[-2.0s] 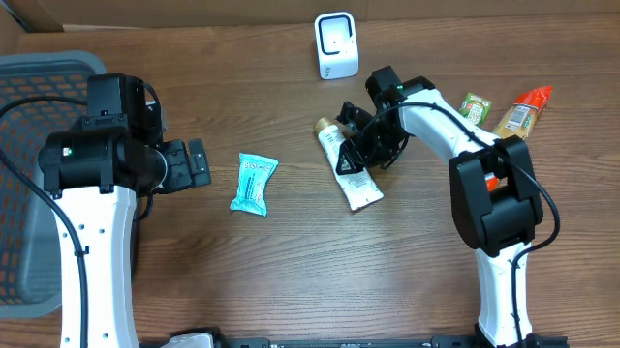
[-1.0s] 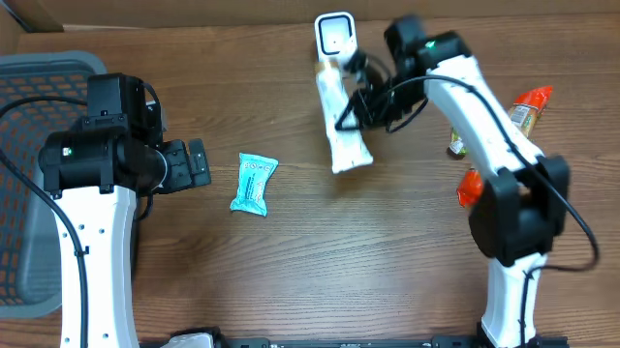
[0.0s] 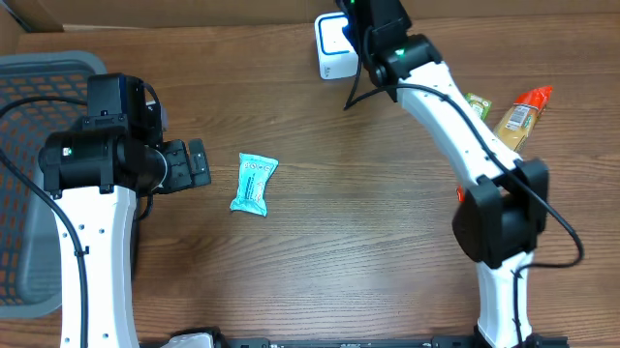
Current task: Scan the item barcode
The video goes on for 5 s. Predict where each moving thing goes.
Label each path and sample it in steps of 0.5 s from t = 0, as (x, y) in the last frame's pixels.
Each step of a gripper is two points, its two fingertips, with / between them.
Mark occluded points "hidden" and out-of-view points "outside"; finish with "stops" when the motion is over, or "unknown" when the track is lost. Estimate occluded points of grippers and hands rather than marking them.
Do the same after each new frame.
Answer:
white tube with gold cap: hidden (370, 14) (356, 23) (359, 42) (404, 58) (429, 96) (438, 132) (455, 139) stops
green pouch: (468, 126) (468, 126) (468, 126) (468, 126) (468, 126) (468, 126) (471, 126) (484, 127) stops
robot's right gripper: (375, 9)/(376, 8) (378, 22)/(379, 20) (369, 31)/(369, 30) (372, 52)/(373, 51) (405, 70)/(406, 69) (429, 115)/(431, 115) (447, 144)/(448, 145) (451, 143)/(478, 158) (488, 81)/(537, 103) (492, 99)/(543, 121) (497, 83)/(549, 103)

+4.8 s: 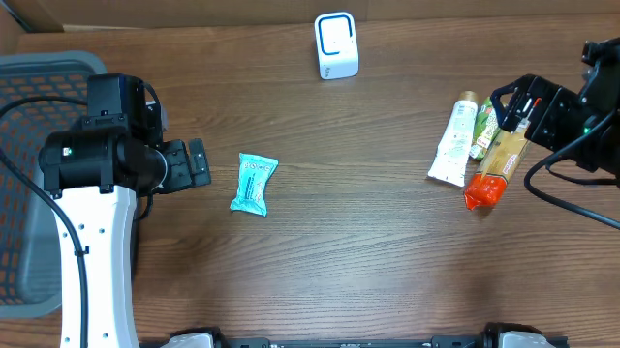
teal packet: (254, 184) (254, 184) (254, 184) (254, 184) (254, 184) (254, 184) (254, 185) (253, 187) (284, 176) (375, 159) (360, 171)
robot's right gripper: (494, 96)/(546, 118) (486, 79)/(536, 100) (395, 99)/(441, 109) (316, 108)/(358, 108) (291, 133)/(332, 138) (261, 151)/(297, 154) (266, 168)/(286, 170) (254, 190)/(257, 190) (300, 170)/(300, 170) (385, 156)/(385, 156) (376, 163)/(376, 163)

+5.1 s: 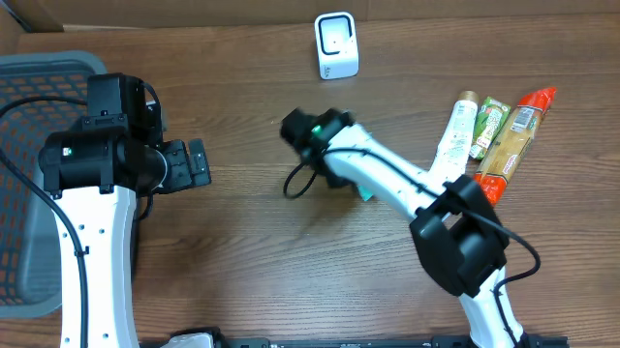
teal packet: (357, 173) (357, 174) (357, 174) (360, 172) (359, 172) (339, 175) (323, 178) (344, 183) (365, 181) (372, 178) (373, 179)
robot's right gripper: (362, 169)/(365, 168) (322, 196)/(347, 177) (339, 185)/(356, 170) (355, 177)/(370, 167) (371, 175)/(372, 174) (324, 172)/(325, 171) (322, 179)/(322, 179) (341, 183)/(351, 183) (363, 173)/(377, 172) (367, 153)/(383, 149) (358, 150)/(380, 146)

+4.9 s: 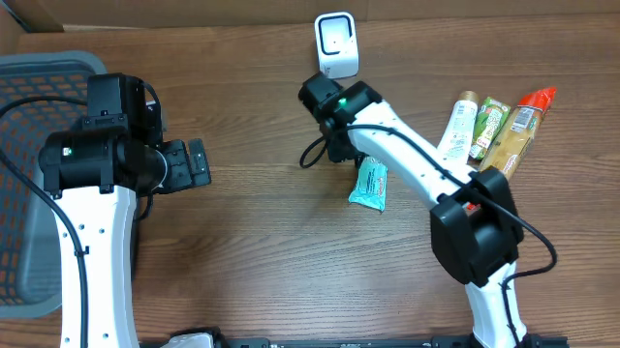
teal packet: (372, 178) (376, 186) (376, 186) (376, 186) (376, 186) (376, 186) (359, 184) (370, 173) (410, 165) (392, 176) (385, 180)
robot's right gripper: (353, 149)/(375, 144) (364, 160)/(383, 156) (363, 163)/(385, 157) (366, 158)/(394, 157) (395, 153)/(420, 155) (382, 170)/(399, 170) (373, 187)/(373, 187) (382, 151)/(382, 151) (423, 153)/(423, 153) (392, 170)/(394, 170) (331, 189)/(351, 181)

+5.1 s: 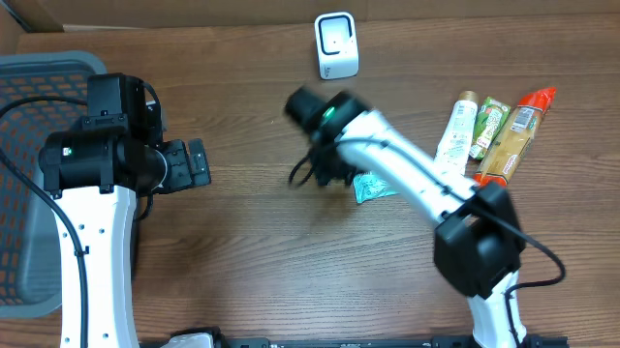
teal packet: (385, 181) (385, 181) (385, 181) (378, 178) (369, 138) (369, 66) (365, 24) hidden (356, 6) (354, 9) (351, 12)
robot's right gripper: (333, 175)/(360, 166) (403, 153)/(432, 156) (395, 175)/(420, 178) (392, 184)/(396, 185) (385, 157)/(385, 157) (389, 37)/(389, 37) (385, 34)/(386, 34) outside (369, 4)/(369, 4) (366, 12)/(366, 12) (364, 13)/(364, 12)

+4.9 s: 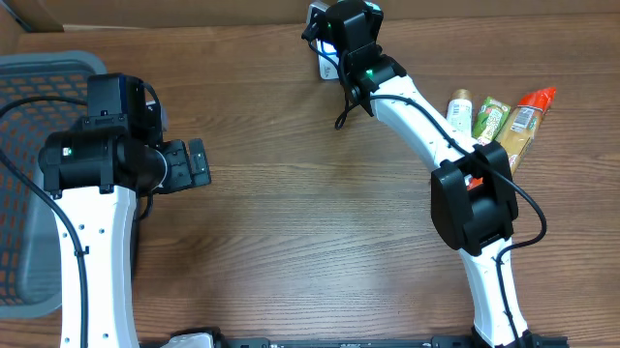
teal packet: (352, 12) (347, 15) (379, 17) (456, 94) (475, 149) (470, 159) stops
robot's right gripper: (365, 12)/(365, 12) (357, 19)/(357, 19) (379, 27)/(379, 27) (480, 116)/(480, 116) (487, 150)/(502, 164) (467, 129)/(512, 156) (478, 144)/(534, 161) (501, 216)/(563, 230) stops

